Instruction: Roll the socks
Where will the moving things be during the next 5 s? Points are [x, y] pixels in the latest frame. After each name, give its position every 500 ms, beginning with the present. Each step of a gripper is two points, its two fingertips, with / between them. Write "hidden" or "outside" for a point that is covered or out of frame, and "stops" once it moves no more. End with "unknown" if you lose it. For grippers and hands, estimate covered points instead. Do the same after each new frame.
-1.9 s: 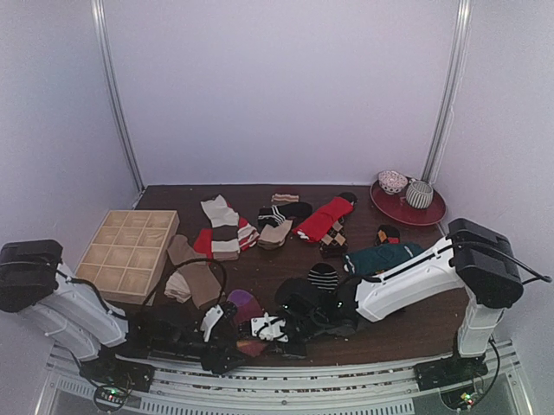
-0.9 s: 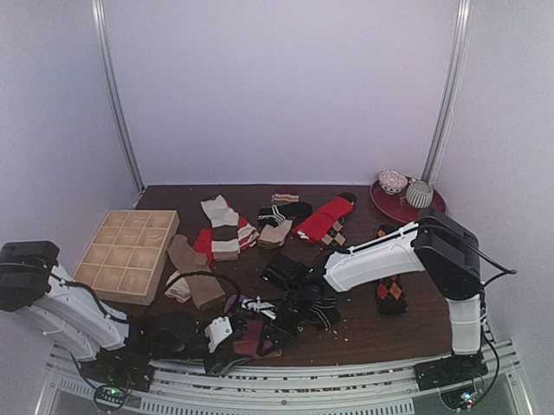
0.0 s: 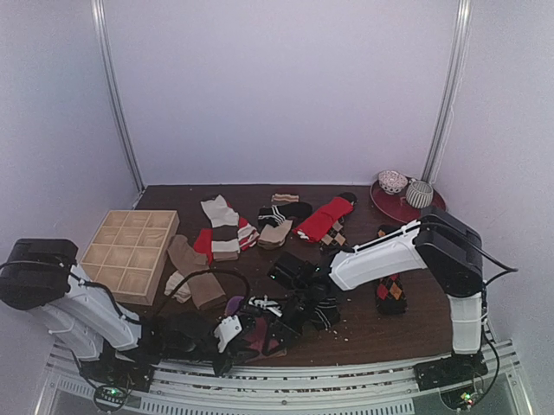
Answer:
left gripper: [258, 354]/[250, 348] [258, 358]/[255, 354] [258, 360]/[255, 355] [258, 361]/[255, 356] [253, 355]/[247, 350] [251, 356]/[235, 349] [253, 359]/[233, 351] [251, 359]/[232, 351] [248, 358]/[230, 350] [247, 355]/[234, 348] [250, 348]/[244, 344]
right gripper: [267, 354]/[263, 350] [280, 351]/[283, 344] [267, 364]/[267, 352] [263, 363]/[263, 353] [257, 359]/[259, 352] [257, 353]/[256, 349] [259, 351]/[255, 348] [259, 351]/[255, 348] [259, 351]/[255, 348] [260, 351]/[256, 347] [268, 349]/[267, 344]

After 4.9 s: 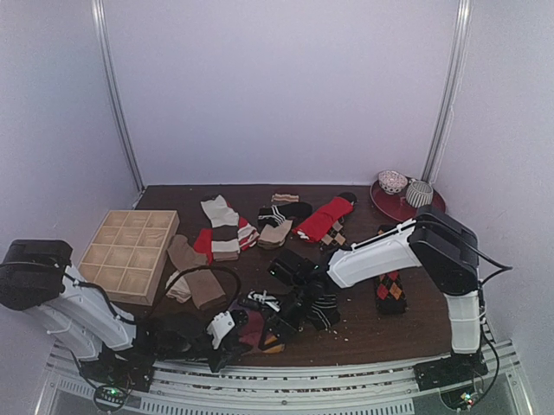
maroon socks with purple toes: [250, 332] [242, 329] [239, 329] [237, 330] [239, 330] [248, 332] [249, 331] [250, 331] stops
left gripper: [252, 348]/[245, 344] [243, 348]/[241, 344] [241, 349]/[239, 345] [242, 349]/[239, 345] [244, 351]/[240, 347] [246, 355]/[232, 347] [254, 353]/[233, 345] [253, 354]/[237, 346] [254, 351]/[243, 342] [255, 347]/[246, 340] [255, 344]/[248, 338]
right gripper: [263, 349]/[260, 346] [283, 348]/[289, 339] [258, 346]/[262, 334] [257, 350]/[250, 339] [253, 348]/[256, 340] [261, 352]/[259, 347] [260, 348]/[257, 345] [260, 348]/[258, 345] [262, 348]/[259, 344] [263, 347]/[263, 340] [263, 346]/[268, 334]

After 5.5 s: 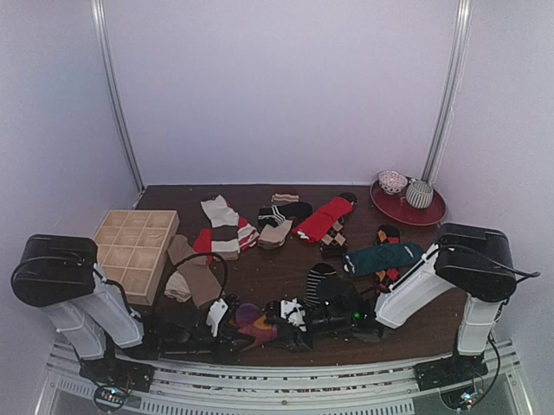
maroon socks with purple toes: [252, 327] [249, 327] [243, 324] [240, 325] [239, 326] [242, 326] [243, 326] [244, 326] [244, 325] [239, 325] [236, 324]
left gripper: [255, 342]/[250, 337] [255, 342]/[250, 337] [247, 347]/[232, 338] [243, 345]/[225, 339] [241, 341]/[231, 336] [243, 339]/[240, 335] [246, 338]/[242, 333] [246, 337]/[243, 333] [246, 338]/[243, 334] [248, 345]/[238, 339] [237, 345]/[220, 338]
right gripper: [264, 345]/[274, 329] [259, 336]/[264, 329] [253, 333]/[250, 329] [249, 335]/[246, 332] [251, 337]/[250, 332] [276, 344]/[282, 330] [267, 343]/[271, 329] [259, 342]/[265, 328] [253, 340]/[264, 328] [247, 335]/[251, 328] [243, 331]/[242, 327]

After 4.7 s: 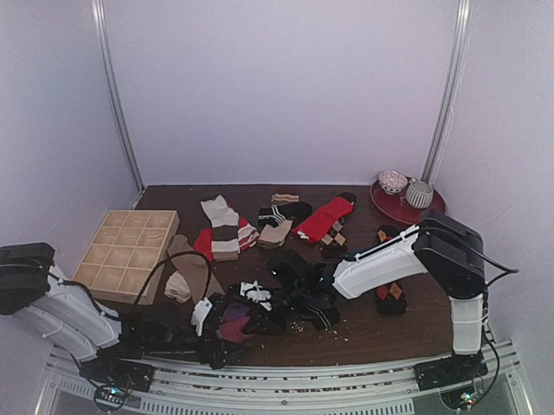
maroon socks with purple toes: [235, 325] [236, 323] [236, 323] [241, 320] [247, 319] [247, 319] [245, 318] [243, 319] stops
left gripper: [245, 349]/[228, 341] [230, 341]/[213, 335] [232, 339]/[217, 334] [240, 335]/[230, 330] [246, 331]/[242, 326] [247, 332]/[241, 326] [248, 335]/[237, 328] [245, 336]/[231, 329] [240, 337]/[225, 329] [234, 337]/[219, 329] [232, 340]/[218, 331]
right gripper: [243, 333]/[245, 328] [242, 329]/[240, 326] [242, 329]/[240, 326] [249, 330]/[248, 326] [260, 331]/[266, 322] [259, 330]/[266, 319] [253, 328]/[258, 321] [249, 327]/[252, 322] [247, 327]/[247, 322] [244, 326]/[242, 322] [244, 326]/[241, 322]

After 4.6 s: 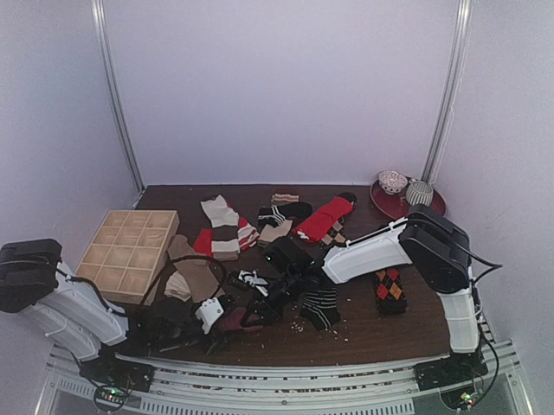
maroon socks with purple toes: [240, 320] [240, 320] [241, 320] [242, 320] [242, 319] [248, 316] [256, 313] [259, 312] [257, 314] [251, 312] [249, 311]
left gripper: [233, 337]/[218, 329] [232, 342]/[218, 331] [225, 347]/[209, 336] [227, 344]/[214, 334] [234, 335]/[222, 330] [244, 324]/[239, 320] [252, 321]/[249, 316] [254, 320]/[250, 316] [254, 320]/[250, 316] [252, 322]/[244, 316] [243, 322]/[241, 313]
right gripper: [244, 326]/[241, 322] [244, 326]/[241, 322] [246, 326]/[243, 322] [246, 326]/[243, 322] [246, 326]/[243, 322] [252, 322]/[249, 319] [267, 321]/[269, 315] [275, 322]/[281, 308] [261, 325]/[269, 314] [260, 320]/[265, 313] [259, 318]/[262, 313]

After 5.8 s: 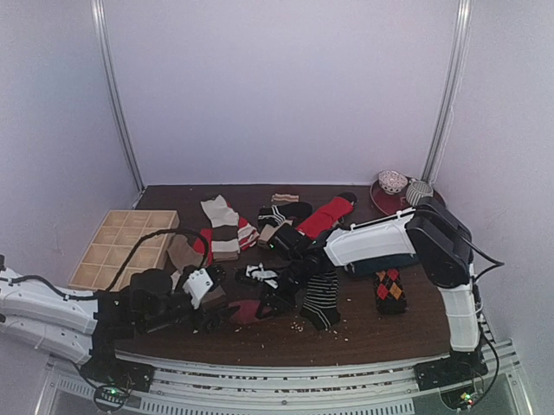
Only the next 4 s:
maroon socks with purple toes: [248, 312] [248, 312] [248, 312] [248, 311] [250, 310] [253, 307] [250, 279] [227, 227] [168, 205]
left gripper: [224, 320]/[239, 308] [238, 333]/[240, 315] [248, 331]/[246, 311] [252, 324]/[246, 308] [255, 319]/[249, 306] [255, 316]/[249, 304] [249, 290]/[243, 279] [227, 242]/[221, 232] [174, 220]/[166, 212]
right gripper: [259, 317]/[256, 314] [259, 317]/[256, 314] [259, 317]/[256, 314] [260, 317]/[257, 314] [261, 316]/[259, 312] [278, 308]/[272, 303] [313, 286]/[300, 281] [322, 275]/[308, 267] [323, 283]/[309, 274]

